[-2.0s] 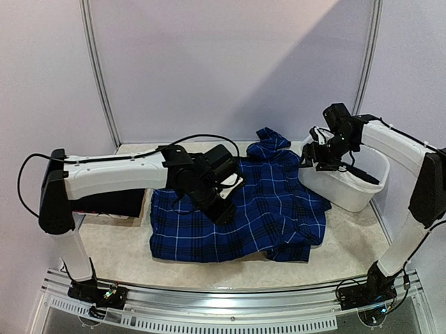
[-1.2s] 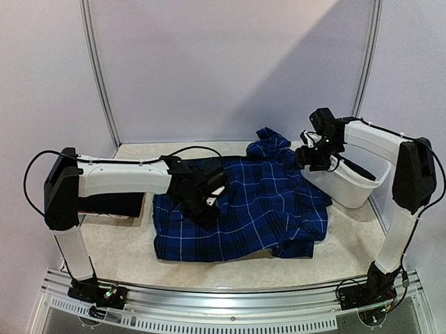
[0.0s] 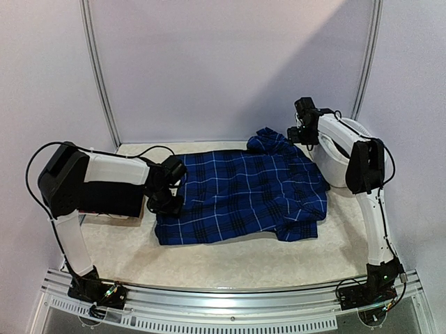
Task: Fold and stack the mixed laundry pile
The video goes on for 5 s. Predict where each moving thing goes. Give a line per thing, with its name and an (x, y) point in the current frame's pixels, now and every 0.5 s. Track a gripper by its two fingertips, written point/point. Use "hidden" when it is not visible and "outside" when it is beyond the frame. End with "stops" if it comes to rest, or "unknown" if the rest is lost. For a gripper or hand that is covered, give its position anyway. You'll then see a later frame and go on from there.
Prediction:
blue plaid shirt: (242, 192) (232, 193) stops
robot's left gripper: (166, 215)/(177, 218) (148, 214)/(161, 217) (146, 198)/(163, 203) (196, 207)/(210, 220) (251, 228)/(260, 244) (283, 240)/(287, 256) (293, 248)/(295, 260) (301, 251)/(301, 251) (304, 249)/(304, 249) (304, 209)/(304, 209) (282, 177)/(286, 180)
robot's right gripper: (293, 142)/(310, 142) (292, 137)/(309, 137) (303, 126)/(324, 129) (304, 185)/(325, 187) (308, 226)/(326, 232) (303, 226)/(319, 233) (300, 216)/(311, 220) (305, 218)/(315, 222) (309, 212)/(320, 216) (319, 199)/(331, 204) (320, 194)/(332, 199)

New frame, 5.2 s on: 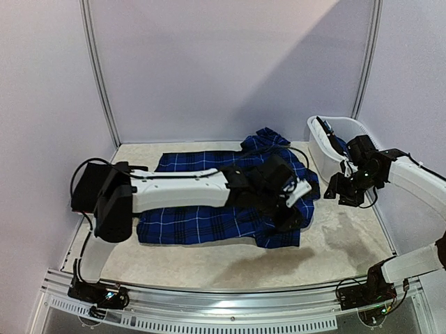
robot's left gripper: (296, 215)/(302, 224) (294, 237)/(298, 247) (294, 240)/(296, 244) (294, 243)/(294, 243) (309, 215)/(309, 215) (279, 166)/(279, 166) (255, 155)/(255, 155) (245, 174)/(248, 172) (225, 176)/(244, 172) (205, 169)/(227, 167) (184, 170)/(209, 171)
robot's right gripper: (325, 196)/(339, 202) (334, 200)/(351, 207) (334, 205)/(351, 211) (335, 209)/(352, 216) (337, 206)/(354, 213) (327, 199)/(341, 207) (300, 202)/(311, 208) (279, 221)/(291, 225) (272, 229)/(285, 232) (271, 231)/(284, 234) (280, 226)/(295, 228)

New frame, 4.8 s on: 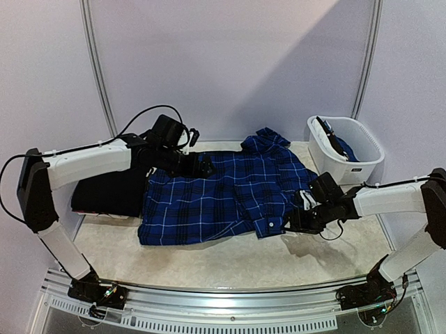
blue plaid shirt: (230, 191) (230, 191) (230, 191) (232, 191) (238, 197) (242, 201) (242, 201) (241, 202) (243, 199) (249, 189) (254, 181)
robot's left gripper: (190, 171)/(214, 171) (163, 172)/(190, 174) (128, 184)/(156, 183) (118, 228)/(143, 224) (122, 240)/(146, 232) (134, 249)/(151, 241) (133, 243)/(148, 233) (138, 241)/(148, 234) (145, 235)/(145, 235) (146, 221)/(146, 221) (143, 211)/(143, 211)
robot's right gripper: (281, 228)/(296, 230) (274, 224)/(284, 226) (279, 229)/(279, 229) (297, 202)/(297, 202) (353, 211)/(353, 211) (366, 240)/(366, 240) (362, 241)/(362, 241) (359, 244)/(359, 245) (358, 238)/(358, 238) (373, 182)/(373, 182) (381, 153)/(381, 153)

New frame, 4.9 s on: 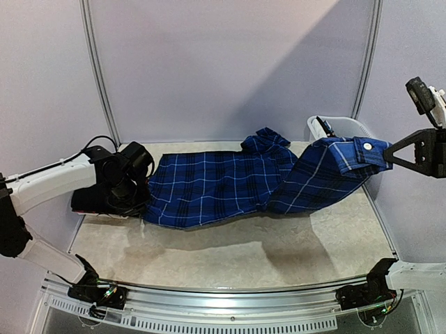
blue plaid shirt: (254, 180) (250, 183) (246, 180) (245, 175) (246, 169) (245, 169) (242, 176) (241, 176) (241, 176) (239, 177) (236, 178)
robot's left gripper: (143, 211)/(143, 211) (154, 197)/(154, 197) (149, 189)/(149, 189) (149, 191)/(149, 191) (153, 193)/(153, 193) (157, 192)/(157, 192) (158, 188)/(160, 187) (152, 176)/(168, 164) (198, 176)/(209, 172) (232, 191)/(239, 189) (232, 189)/(239, 188)
robot's right gripper: (381, 153)/(381, 153) (358, 143)/(358, 143) (334, 114)/(334, 114) (319, 90)/(319, 90) (309, 74)/(309, 74) (306, 81)/(306, 81) (292, 90)/(292, 90) (291, 93)/(291, 93) (289, 91)/(289, 91) (283, 101)/(283, 101) (243, 103)/(243, 103)

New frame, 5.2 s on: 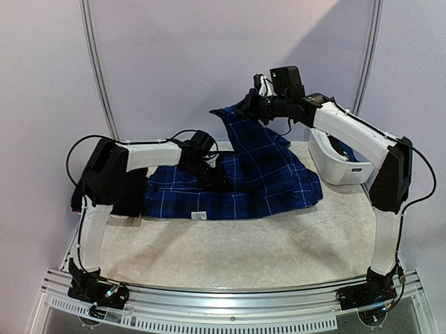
robot's left gripper: (221, 189)/(230, 187) (175, 178)/(185, 174) (158, 185)/(169, 179) (158, 190)/(168, 180) (168, 195)/(176, 184) (173, 194)/(180, 182) (172, 201)/(179, 188) (180, 192)/(180, 192) (176, 161)/(176, 161) (169, 145)/(169, 145) (161, 154)/(161, 154)
robot's right gripper: (234, 109)/(234, 109) (209, 143)/(209, 143) (186, 176)/(186, 176) (175, 185)/(184, 196) (202, 156)/(218, 164) (273, 183)/(289, 189) (281, 191)/(297, 197) (281, 193)/(295, 197) (261, 194)/(266, 196) (268, 192)/(271, 194) (280, 193)/(283, 194)

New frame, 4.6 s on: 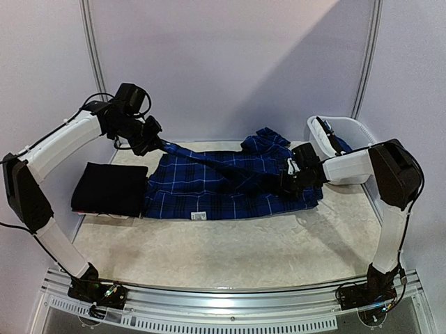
blue plaid shirt: (233, 182) (234, 183) (234, 183) (234, 183) (234, 183) (234, 184) (239, 190) (251, 208) (257, 218) (260, 223) (260, 223)
robot's left gripper: (163, 145)/(163, 145) (161, 161)/(161, 161) (163, 183)/(163, 183) (141, 186)/(152, 183) (175, 191)/(183, 190) (185, 207)/(191, 208) (186, 218)/(191, 218) (184, 249)/(190, 250) (163, 260)/(170, 262) (133, 204)/(158, 208) (151, 183)/(170, 189)
robot's right gripper: (271, 190)/(275, 192) (285, 191)/(289, 192) (289, 191)/(294, 192) (273, 171)/(277, 172) (260, 184)/(264, 185) (267, 203)/(270, 204) (272, 212)/(275, 213) (288, 242)/(292, 243) (308, 261)/(315, 262) (303, 208)/(313, 209) (301, 203)/(317, 203)

